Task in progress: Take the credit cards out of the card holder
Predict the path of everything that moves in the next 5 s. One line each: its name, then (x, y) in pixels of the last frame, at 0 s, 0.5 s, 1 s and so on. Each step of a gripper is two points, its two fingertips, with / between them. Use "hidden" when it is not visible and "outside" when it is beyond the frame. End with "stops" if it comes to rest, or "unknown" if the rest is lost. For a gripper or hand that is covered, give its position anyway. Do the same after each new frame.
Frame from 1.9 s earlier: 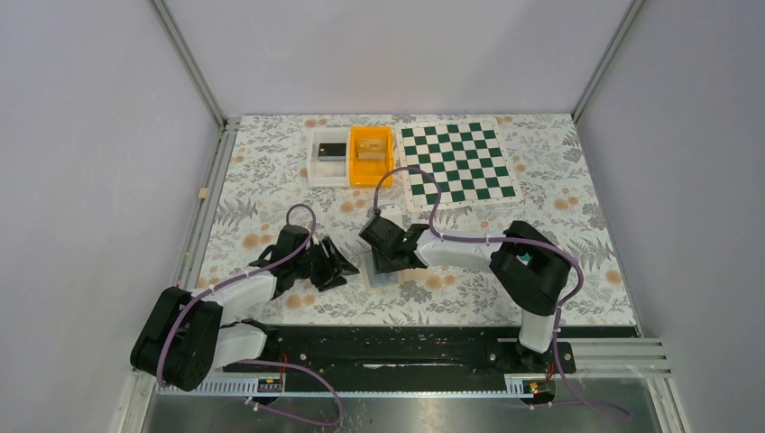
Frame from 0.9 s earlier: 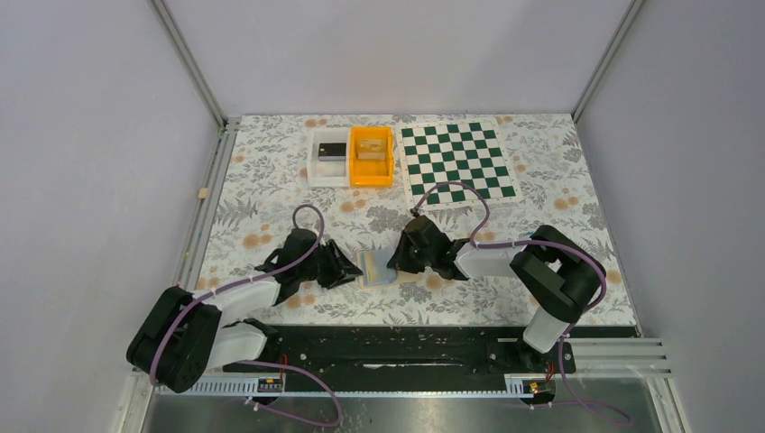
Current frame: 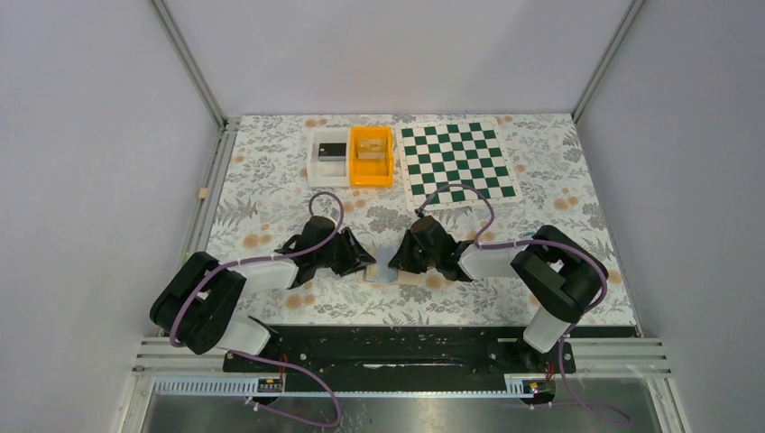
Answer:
robot's right gripper: (389, 264)/(391, 265) (389, 264)/(392, 265) (388, 259)/(406, 262) (379, 267)/(403, 268) (380, 273)/(403, 273) (378, 272)/(401, 272) (377, 271)/(401, 271) (383, 272)/(402, 272) (407, 270)/(427, 270) (397, 253)/(407, 253) (392, 261)/(400, 262)

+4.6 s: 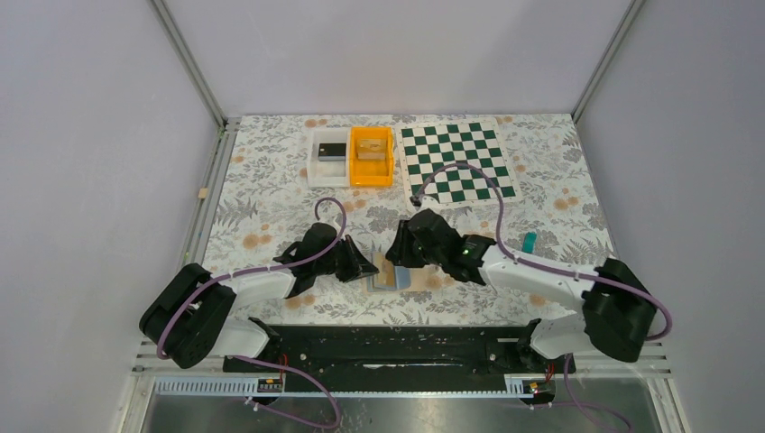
gold credit card: (384, 272) (383, 273) (383, 274) (382, 274) (382, 273) (387, 273) (396, 271) (399, 265) (396, 259) stops
robot's left gripper: (378, 271)/(378, 271) (371, 277)/(373, 276) (371, 263)/(375, 261) (371, 272)/(373, 271) (372, 272)/(374, 271) (372, 272)/(374, 271) (374, 272)/(378, 270) (377, 268)/(385, 264) stops
robot's right gripper: (387, 255)/(395, 254) (394, 269)/(402, 269) (390, 272)/(397, 273) (389, 273)/(394, 274) (387, 274)/(392, 275) (393, 271)/(393, 271) (403, 270)/(403, 270) (408, 263)/(408, 263) (404, 257)/(404, 257) stops

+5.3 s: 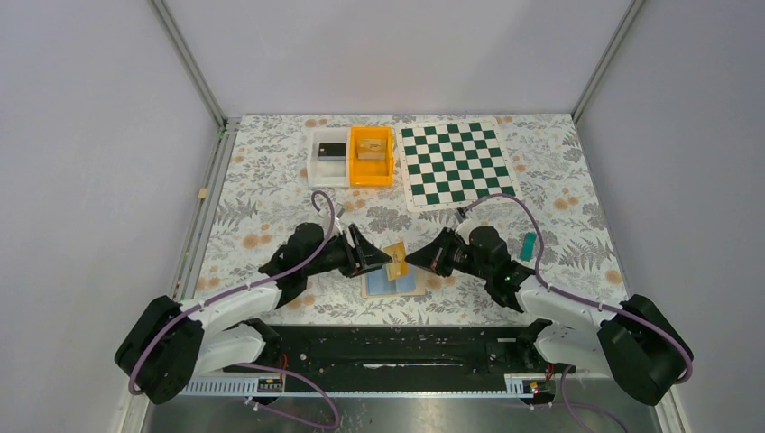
gold credit card: (396, 261) (395, 260) (394, 260) (394, 270) (397, 276) (394, 252) (396, 234) (399, 231) (399, 233) (384, 216) (372, 179)
robot's left gripper: (383, 265)/(392, 260) (392, 263)/(394, 262) (391, 261)/(391, 261) (391, 276)/(391, 276) (393, 279)/(393, 279) (381, 265)/(390, 266) (380, 247)/(385, 245) (380, 242)/(383, 239) (383, 240)/(385, 238) (373, 219)/(373, 219) (340, 158)/(340, 158)
robot's right gripper: (406, 258)/(406, 258) (405, 258)/(405, 258) (406, 250)/(413, 250) (398, 255)/(403, 250) (396, 266)/(398, 264) (397, 249)/(397, 249) (404, 225)/(404, 225) (411, 222)/(411, 222) (411, 225)/(411, 225) (409, 225)/(413, 233) (415, 234)/(428, 239)

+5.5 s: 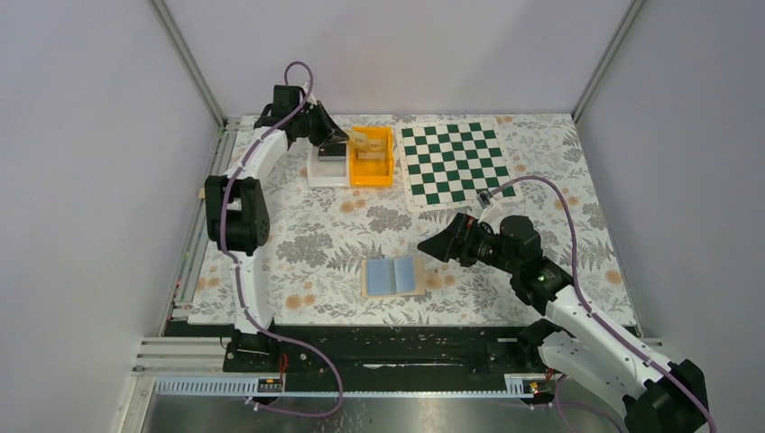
robot's left gripper: (347, 135)/(347, 135) (361, 141)/(361, 141) (365, 133)/(365, 133) (365, 132)/(368, 129) (360, 119)/(368, 110) (354, 120)/(364, 111) (343, 171)/(355, 163) (341, 255)/(353, 248) (318, 246)/(334, 241) stops
robot's right gripper: (418, 245)/(436, 247) (414, 246)/(433, 250) (414, 245)/(433, 249) (414, 245)/(433, 249) (414, 246)/(434, 250) (415, 244)/(435, 249) (409, 247)/(431, 250) (383, 271)/(404, 272) (369, 268)/(399, 266) (368, 275)/(399, 270) (370, 281)/(397, 276)

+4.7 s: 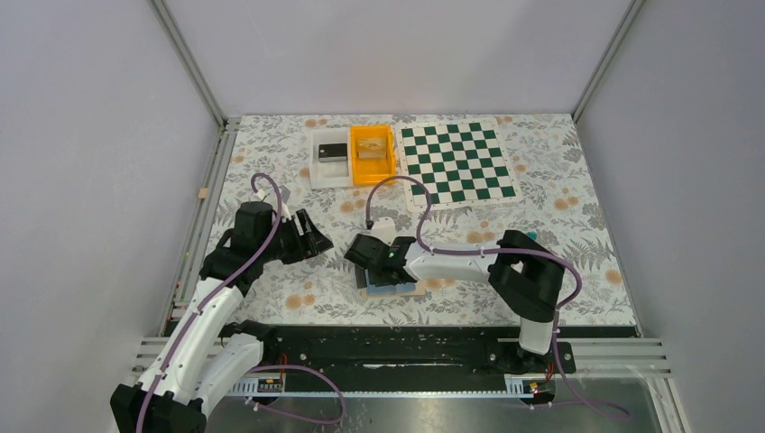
beige card holder with blue sleeves: (393, 276) (392, 278) (391, 279) (387, 282) (387, 282) (386, 282) (384, 282) stops
robot's left gripper: (314, 248)/(331, 243) (314, 248)/(331, 243) (331, 261)/(345, 254) (351, 282)/(364, 276) (317, 253)/(333, 244) (308, 258)/(326, 248) (321, 266)/(336, 257) (330, 275)/(343, 267) (321, 268)/(336, 260) (325, 269)/(339, 261) (342, 276)/(350, 272)
robot's right gripper: (365, 278)/(396, 273) (372, 281)/(394, 276) (375, 282)/(390, 281) (380, 283)/(393, 283) (360, 271)/(390, 269) (364, 280)/(390, 277) (368, 279)/(384, 277) (364, 281)/(387, 278) (360, 281)/(386, 278) (367, 280)/(378, 279) (373, 281)/(376, 281)

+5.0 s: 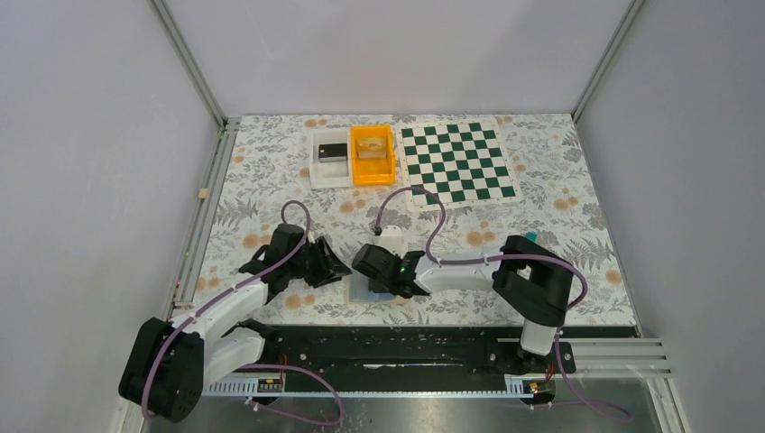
robot's left gripper: (342, 276)/(350, 272) (353, 279)/(358, 277) (362, 280)/(366, 278) (368, 275)/(372, 272) (336, 260)/(342, 255) (323, 260)/(329, 255) (330, 265)/(336, 260) (357, 277)/(361, 274) (363, 280)/(366, 278) stops

